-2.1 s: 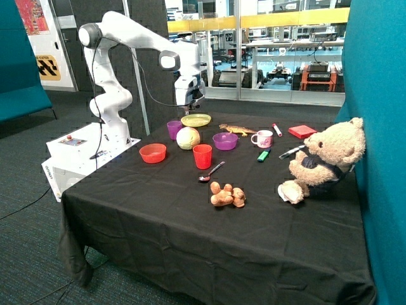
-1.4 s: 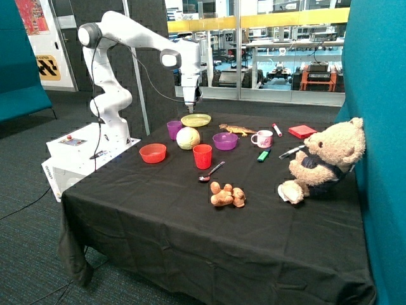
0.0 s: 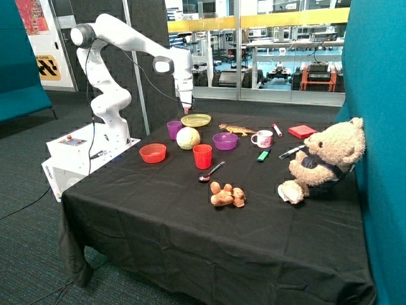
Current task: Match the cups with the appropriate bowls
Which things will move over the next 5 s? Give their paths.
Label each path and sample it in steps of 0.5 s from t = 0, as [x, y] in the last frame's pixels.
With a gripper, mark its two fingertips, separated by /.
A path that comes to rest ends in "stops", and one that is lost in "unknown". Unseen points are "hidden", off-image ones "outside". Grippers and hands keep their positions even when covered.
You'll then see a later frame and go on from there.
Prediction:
gripper: [187, 113]/[186, 111] [183, 114]/[182, 112] [178, 117]/[177, 115] [176, 121]/[175, 119] [177, 124]/[176, 121] [178, 126]/[177, 124] [178, 129]/[177, 126] [178, 130]/[177, 128] stops

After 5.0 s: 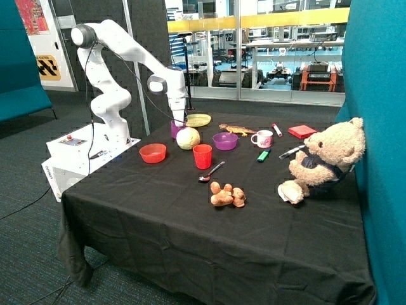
purple cup: [178, 130] [180, 128] [185, 125] [190, 121] [199, 119] [207, 121] [210, 122] [213, 122] [218, 123] [220, 125] [221, 128]
gripper: [180, 129]/[180, 128] [182, 127]/[182, 127] [185, 123]/[184, 123] [193, 118]/[193, 118] [202, 117]/[202, 117] [208, 119]/[208, 119] [209, 122]/[209, 122] [213, 120]/[213, 120] [219, 118]/[219, 118] [220, 122]/[220, 122] [220, 125]/[221, 125]

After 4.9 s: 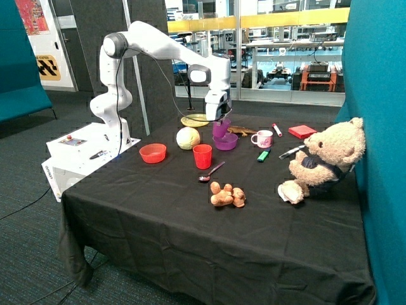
purple cup: [221, 128] [222, 130] [225, 133] [225, 134] [224, 135] stops
gripper: [220, 125]/[220, 125] [222, 128]/[222, 127] [227, 129]/[227, 129] [227, 132]/[227, 132] [224, 134]/[225, 134] [224, 135]/[224, 134] [223, 135]/[224, 133] [222, 132]/[223, 131] [220, 131]/[222, 126] [217, 127]/[219, 122] [211, 125]/[214, 119]

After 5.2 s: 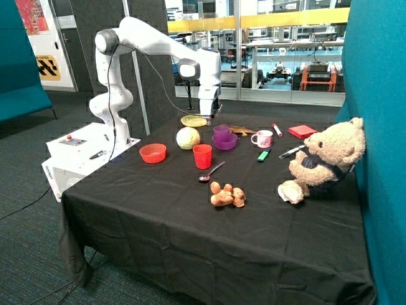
gripper: [210, 123]/[212, 119] [208, 121]/[209, 121] [206, 122]/[206, 122] [203, 125]/[204, 123] [200, 130]/[201, 128] [198, 134]/[200, 131] [199, 136]/[201, 134] [200, 140]/[202, 137] [202, 144]/[203, 141] [202, 146]/[204, 143] [202, 148]/[203, 145]

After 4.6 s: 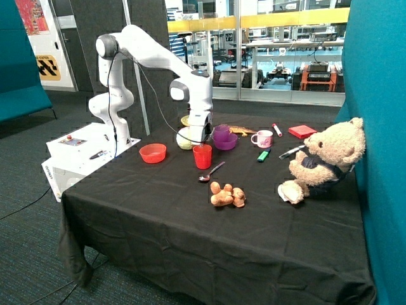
red cup: [202, 156] [202, 156] [202, 156] [202, 156] [202, 155] [203, 152] [202, 147] [198, 136] [191, 128] [182, 127] [173, 128]
gripper: [202, 147]/[204, 144] [202, 148]/[203, 146] [202, 149]/[203, 147] [203, 150]/[204, 149] [204, 150]/[204, 149] [204, 147]/[204, 147] [204, 139]/[204, 139] [199, 128]/[199, 128] [193, 121]/[193, 121] [185, 121]/[185, 121] [177, 121]/[177, 121]

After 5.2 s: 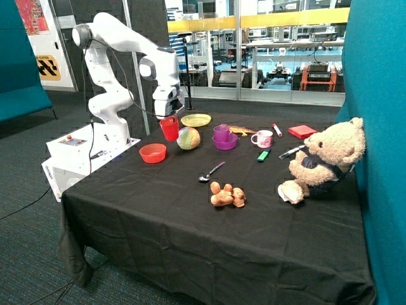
red cup: [169, 129] [160, 132] [155, 133] [153, 139] [151, 144] [152, 147] stops
gripper: [173, 122]/[173, 122] [164, 126]/[165, 126] [159, 127]/[159, 127] [154, 133]/[155, 133] [154, 139]/[154, 138] [155, 142]/[156, 142] [156, 142]/[157, 142] [154, 144]/[158, 140] [152, 145]/[159, 138] [149, 139]/[157, 133] [149, 133]/[156, 128]

